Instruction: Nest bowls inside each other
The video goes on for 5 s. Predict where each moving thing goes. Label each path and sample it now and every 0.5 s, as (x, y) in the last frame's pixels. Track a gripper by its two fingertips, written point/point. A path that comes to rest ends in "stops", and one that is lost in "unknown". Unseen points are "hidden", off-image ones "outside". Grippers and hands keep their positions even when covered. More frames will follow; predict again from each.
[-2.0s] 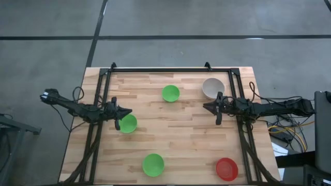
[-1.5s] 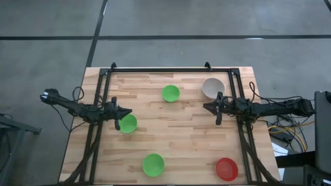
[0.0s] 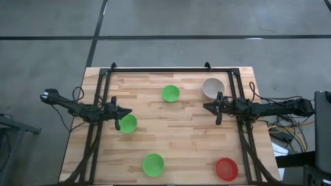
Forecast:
robot's left gripper: (133, 112)/(133, 112) (131, 110)/(131, 110) (128, 104)/(128, 104) (128, 106)/(128, 106) (133, 109)/(133, 109) (132, 111)/(132, 112) (133, 114)/(133, 114) (143, 108)/(143, 108) (152, 101)/(152, 101) (159, 95)/(159, 95) (162, 92)/(162, 92)

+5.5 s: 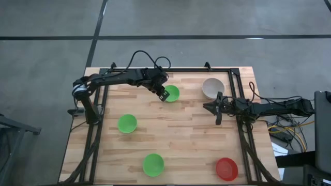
robot's left gripper: (164, 92)/(164, 92) (163, 93)/(163, 94) (165, 92)/(165, 93) (164, 95)/(165, 96) (161, 90)/(165, 94) (156, 88)/(163, 92) (159, 89)/(166, 93) (169, 90)/(176, 95) (175, 90)/(181, 96) (167, 91)/(173, 97) (169, 85)/(175, 91)

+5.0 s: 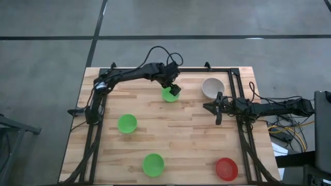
robot's left gripper: (169, 85)/(175, 91) (161, 88)/(168, 92) (159, 89)/(166, 94) (159, 89)/(166, 94) (159, 92)/(166, 96) (159, 92)/(166, 96) (161, 94)/(166, 97) (162, 95)/(166, 96) (163, 95)/(164, 95) stops

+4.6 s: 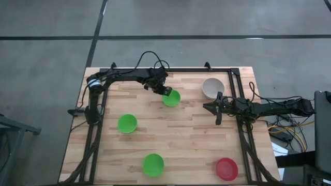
robot's left gripper: (164, 94)/(164, 94) (164, 94)/(164, 94) (165, 95)/(165, 96) (164, 93)/(164, 93) (164, 87)/(164, 87) (163, 94)/(163, 94) (162, 92)/(162, 92) (160, 88)/(160, 88) stops
robot's right gripper: (203, 106)/(203, 105) (203, 106)/(203, 105) (203, 106)/(203, 105) (203, 106)/(203, 105) (203, 106)/(203, 105) (203, 106)/(203, 105) (203, 106)/(203, 105) (204, 104)/(204, 102) (204, 100)/(204, 100) (192, 101)/(192, 100) (185, 94)/(186, 94)

